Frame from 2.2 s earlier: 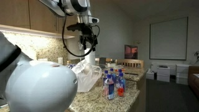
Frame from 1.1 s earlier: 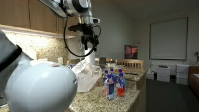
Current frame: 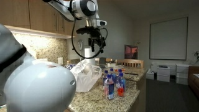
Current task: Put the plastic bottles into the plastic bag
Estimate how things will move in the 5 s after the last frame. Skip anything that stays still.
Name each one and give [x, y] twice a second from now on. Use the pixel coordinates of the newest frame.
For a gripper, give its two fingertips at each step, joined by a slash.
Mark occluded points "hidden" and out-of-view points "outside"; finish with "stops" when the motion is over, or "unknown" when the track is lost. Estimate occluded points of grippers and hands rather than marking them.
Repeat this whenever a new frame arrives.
clear bottle with blue and pink label: [109, 87] [109, 87] [109, 87] [109, 87] [109, 87] [110, 87] [111, 86] [110, 71] [106, 64] [100, 59] [92, 64]
gripper: [102, 53]/[94, 52] [103, 54]/[95, 53] [110, 60]/[102, 59] [114, 71]/[105, 70] [112, 77]/[103, 75] [112, 80]/[107, 78] [113, 76]/[109, 76] [112, 64]/[109, 64] [107, 49]/[103, 48] [104, 51]/[101, 50] [96, 57]/[94, 56]

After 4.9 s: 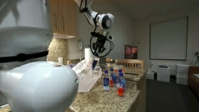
clear bottle with blue and pink label: [93, 63] [86, 71] [83, 74] [81, 79] [81, 82] stops
clear bottle with blue label: [106, 81] [106, 81] [106, 81] [106, 81] [106, 81] [106, 81] [106, 81] [106, 81] [107, 81] [107, 80] [104, 73]
gripper: [97, 56]/[94, 55] [92, 67]/[89, 65] [86, 71]/[84, 69] [86, 72]/[82, 68] [90, 70]/[84, 65] [97, 61]/[90, 56] [108, 63]/[100, 61] [110, 72]/[102, 70] [108, 72]/[104, 72] [108, 73]/[105, 72] [107, 65]/[104, 65]

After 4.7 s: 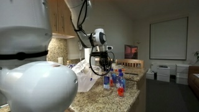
clear bottle with blue label: [107, 80] [101, 67] [88, 69] [81, 75] [80, 85] [82, 87] stops
gripper: [108, 71]/[105, 71] [104, 60]/[102, 59] [92, 60]/[90, 59] [86, 73]/[84, 71] [85, 75]/[83, 71] [90, 71]/[86, 65] [100, 64]/[95, 59] [108, 63]/[102, 60] [114, 66]/[107, 64] [115, 70]/[110, 68] [113, 70]/[110, 69]

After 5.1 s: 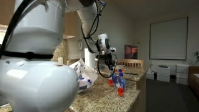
clear bottle with red flower label: [112, 78] [111, 76] [109, 74] [99, 66] [87, 63] [81, 70] [78, 76] [78, 80] stops
gripper: [113, 70]/[110, 69] [114, 70]/[112, 69] [111, 66]/[109, 66] [102, 57]/[100, 56] [92, 55]/[90, 53] [87, 65]/[85, 63] [82, 71]/[80, 69] [86, 70]/[82, 66] [101, 59]/[95, 55] [115, 59]/[108, 56] [125, 64]/[118, 63]

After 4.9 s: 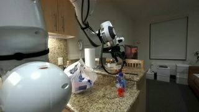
gripper: [125, 63]/[118, 62] [121, 69]/[115, 68] [121, 70]/[116, 69] [120, 70]/[118, 70] [120, 70]/[117, 70] [120, 71]/[115, 69] [119, 70]/[113, 68] [121, 69]/[116, 67] [123, 72]/[118, 70] [122, 73]/[120, 72] [121, 72]/[119, 71]

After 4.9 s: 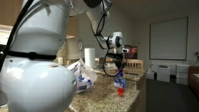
clear bottle with blue label: [118, 78] [109, 70] [98, 66] [87, 67] [81, 69] [79, 70] [82, 72] [83, 73] [83, 73] [82, 76] [85, 80]
gripper: [121, 72]/[119, 71] [116, 64]/[113, 62] [105, 60]/[102, 58] [95, 62]/[92, 60] [88, 65]/[86, 63] [85, 67]/[80, 63] [95, 63]/[90, 58] [98, 63]/[92, 58] [93, 69]/[88, 65] [92, 71]/[87, 67] [93, 68]/[88, 64]

